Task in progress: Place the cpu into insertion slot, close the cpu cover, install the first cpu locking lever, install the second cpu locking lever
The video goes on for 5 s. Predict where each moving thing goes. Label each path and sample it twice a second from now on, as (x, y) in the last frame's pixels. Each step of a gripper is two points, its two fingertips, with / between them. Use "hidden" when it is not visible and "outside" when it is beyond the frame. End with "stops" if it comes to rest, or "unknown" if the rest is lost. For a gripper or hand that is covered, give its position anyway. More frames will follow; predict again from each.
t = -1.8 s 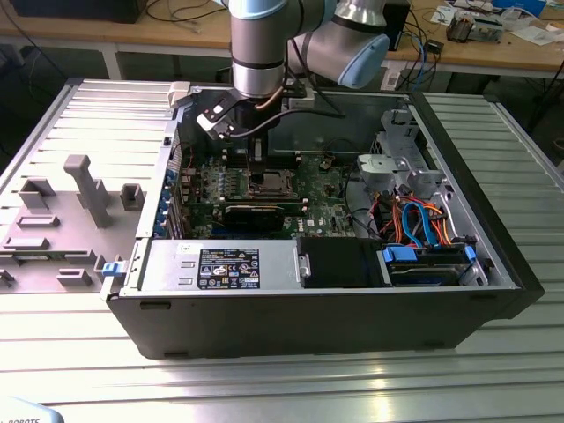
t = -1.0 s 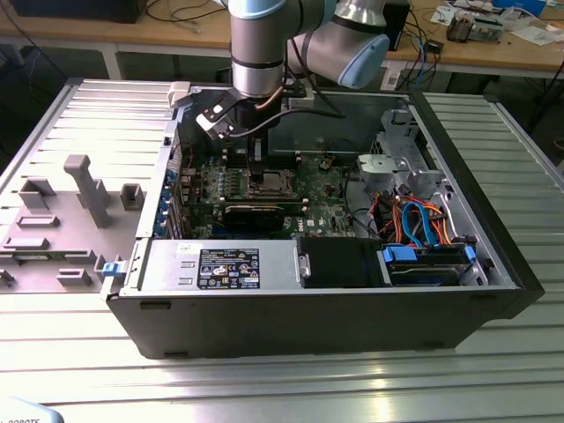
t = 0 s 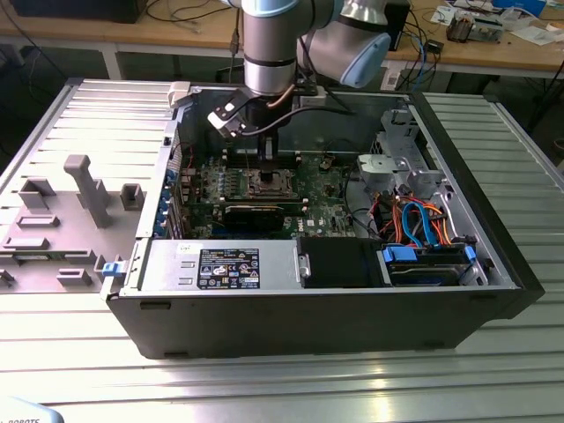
gripper: (266, 180)/(266, 180) (267, 180)/(267, 180) (268, 180)/(268, 180) (268, 180)/(268, 180) (269, 180)/(269, 180) (269, 178)/(269, 178) (270, 168)/(270, 168) (270, 159)/(270, 159) stops

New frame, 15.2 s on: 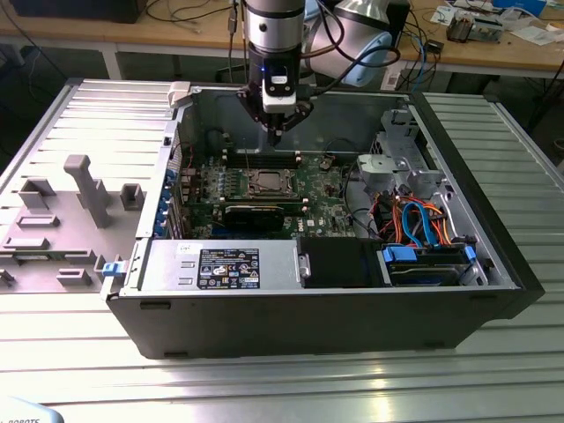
gripper: (274, 144)/(273, 144) (272, 144)/(272, 144) (265, 143)/(265, 143) (264, 144)/(264, 143) (264, 144)/(264, 144) (264, 144)/(264, 144) (264, 144)/(264, 144) (264, 144)/(264, 144) (261, 143)/(261, 143) (260, 144)/(260, 144) (251, 145)/(251, 145)

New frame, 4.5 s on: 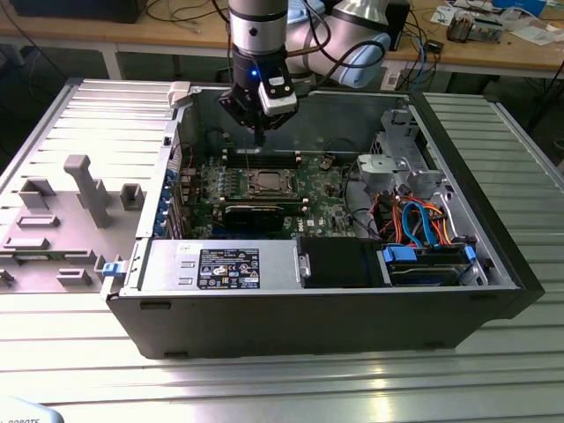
thin metal cpu locking lever: (246, 154) (246, 154) (246, 154) (246, 154) (246, 154) (246, 154) (246, 154) (247, 154) (249, 154) (254, 156) (261, 159)
gripper: (260, 144)/(260, 144) (251, 145)/(251, 145) (244, 146)/(243, 146) (239, 147)/(238, 147) (238, 146)/(238, 146) (238, 146)/(237, 146) (239, 146)/(238, 146) (241, 146)/(241, 146) (244, 146)/(243, 146) (247, 146)/(247, 146) (249, 146)/(248, 146)

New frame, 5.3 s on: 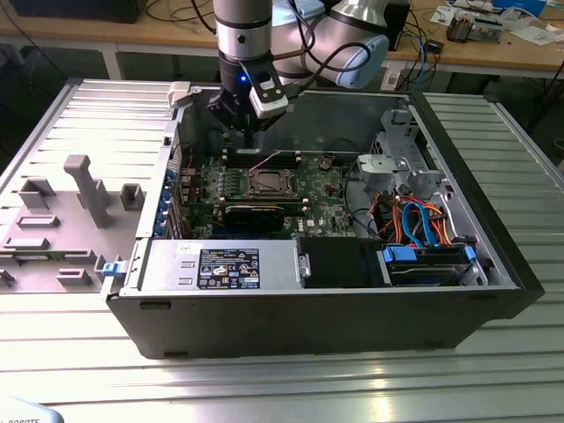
gripper: (249, 146)/(249, 146) (249, 147)/(249, 147) (249, 147)/(249, 147) (250, 148)/(249, 148) (250, 148)/(249, 148) (250, 148)/(250, 148) (253, 150)/(253, 150) (255, 153)/(254, 153) (258, 154)/(257, 154) (261, 155)/(261, 155) (262, 157)/(262, 157)

